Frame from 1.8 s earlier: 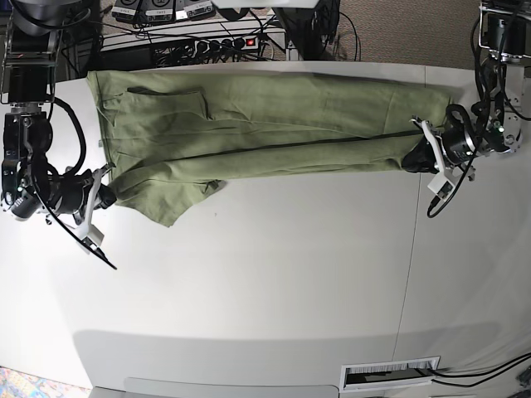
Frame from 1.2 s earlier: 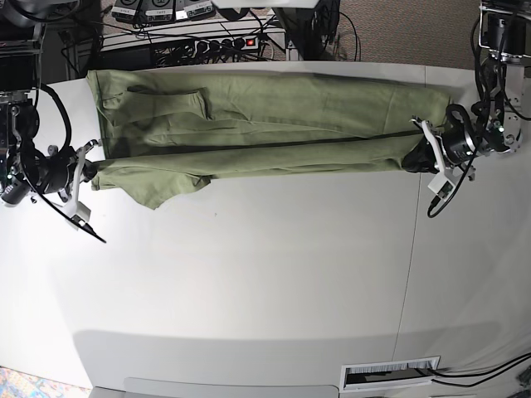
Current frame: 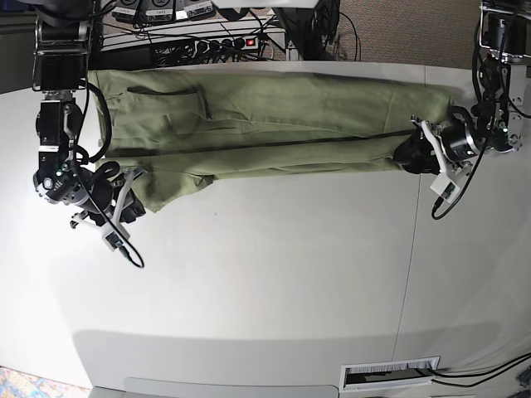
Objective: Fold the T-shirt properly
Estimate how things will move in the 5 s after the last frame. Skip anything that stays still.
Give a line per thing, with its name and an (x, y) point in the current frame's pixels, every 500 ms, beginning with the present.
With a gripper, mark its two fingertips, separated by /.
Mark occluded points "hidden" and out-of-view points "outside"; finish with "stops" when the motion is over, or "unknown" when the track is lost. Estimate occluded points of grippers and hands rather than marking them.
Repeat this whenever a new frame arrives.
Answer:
robot's right gripper: (139, 203)/(131, 209) (136, 196)/(128, 201) (132, 192)/(132, 192) (141, 197)/(140, 197) (130, 197)/(127, 198) (152, 200)/(143, 205) (152, 197)/(143, 201) (153, 190)/(152, 191) (149, 184)/(148, 185) (154, 174)/(153, 174) (132, 154)/(131, 155)

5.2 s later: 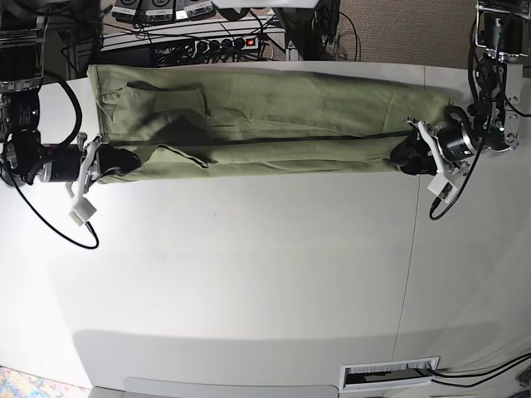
olive green T-shirt: (258, 122) (258, 123) (259, 122) (259, 122) (259, 122) (258, 126) (253, 142) (250, 148) stops
robot's left gripper: (404, 170)/(393, 161) (404, 170)/(392, 162) (399, 170)/(385, 159) (411, 190)/(396, 177) (407, 152)/(406, 152) (407, 145)/(406, 144) (407, 152)/(406, 151) (411, 154)/(404, 150) (447, 161)/(433, 157) (437, 157)/(427, 156) (423, 154)/(413, 153)
robot's right gripper: (134, 155)/(133, 155) (125, 147)/(119, 153) (147, 158)/(139, 164) (145, 160)/(140, 163) (170, 151)/(169, 151) (164, 144)/(164, 145) (154, 164)/(153, 164) stops

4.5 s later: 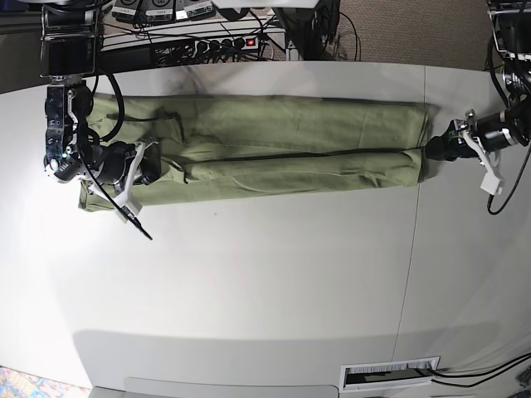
olive green T-shirt: (250, 148) (249, 148) (249, 148) (246, 151) (242, 154) (238, 152) (232, 152) (231, 152) (229, 152) stops
robot's left gripper: (437, 157)/(427, 156) (423, 154)/(413, 153) (405, 156)/(395, 155) (400, 174)/(398, 174) (393, 183)/(392, 181) (351, 172)/(350, 171) (302, 170)/(301, 169) (280, 165)/(279, 164) (265, 159)/(256, 151) (291, 169)/(281, 161) (309, 158)/(305, 155)
robot's right gripper: (151, 167)/(150, 167) (151, 167)/(150, 167) (151, 166)/(150, 166) (151, 166)/(150, 166) (163, 165)/(163, 165) (187, 166)/(187, 166) stops

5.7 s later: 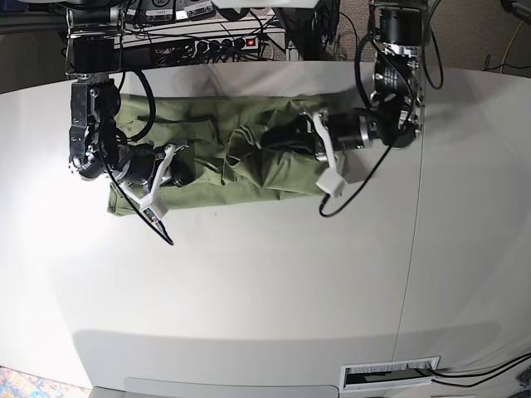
olive green T-shirt: (224, 152) (216, 152) (219, 153) (220, 159) (222, 161) (223, 161) (229, 163) (251, 171) (264, 170) (267, 170) (268, 170)
robot's left gripper: (263, 147)/(262, 147) (238, 127)/(237, 126) (288, 155)/(288, 154) (313, 170)/(312, 169) (326, 185)/(323, 183) (294, 202)/(291, 199) (309, 202)/(306, 199) (366, 221)/(362, 219) (358, 215)/(355, 213) (367, 199)/(364, 196) (372, 181)/(369, 178)
robot's right gripper: (187, 168)/(187, 168) (187, 168)/(187, 168) (187, 168)/(187, 168) (187, 168)/(186, 168) (187, 168)/(186, 168) (187, 168)/(186, 168) (188, 167)/(188, 168) (193, 165)/(193, 165) (206, 154)/(198, 160) (189, 156)/(181, 161) (187, 143)/(177, 148)

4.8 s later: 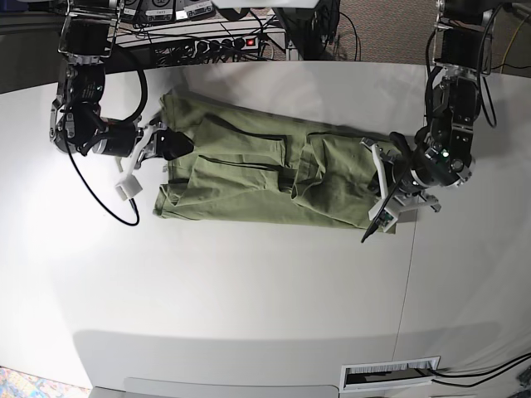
olive green T-shirt: (268, 170) (268, 170) (268, 172) (268, 172) (269, 173) (269, 166) (269, 163) (268, 165) (270, 166) (271, 167) (241, 169)
robot's left gripper: (372, 195)/(369, 192) (369, 177)/(368, 176) (368, 175)/(367, 175) (367, 175)/(366, 174) (367, 175)/(366, 174) (368, 176)/(367, 175) (368, 176)/(367, 176) (367, 176)/(366, 176) (367, 176)/(366, 175) (354, 165)/(353, 164) (325, 153)/(325, 152)
robot's right gripper: (189, 139)/(181, 143) (186, 145)/(176, 150) (187, 154)/(176, 158) (209, 156)/(198, 160) (217, 159)/(208, 161) (212, 143)/(207, 145) (177, 136)/(164, 142) (204, 134)/(190, 141) (216, 144)/(202, 149) (209, 150)/(207, 151) (156, 169)/(154, 170)

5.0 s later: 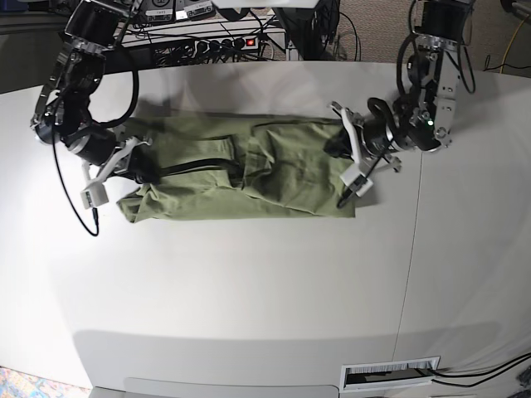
olive green T-shirt: (241, 169) (243, 165) (271, 172) (294, 177) (300, 174) (311, 173) (319, 173) (323, 171) (315, 170) stops
robot's left gripper: (325, 153)/(325, 152) (290, 139)/(289, 138) (281, 136)/(281, 135) (317, 145)/(316, 144) (361, 152)/(360, 151) (356, 146)/(355, 145) (356, 146)/(355, 145) (356, 146)/(355, 146) (363, 148)/(362, 147) (364, 150)/(363, 149) (359, 150)/(358, 149)
robot's right gripper: (156, 169)/(154, 170) (185, 175)/(183, 175) (280, 183)/(279, 184) (259, 191)/(257, 192) (257, 195)/(256, 196) (302, 177)/(301, 179) (334, 152)/(333, 154) (345, 160)/(340, 168) (344, 196)/(338, 204) (284, 194)/(279, 202) (293, 155)/(289, 164)

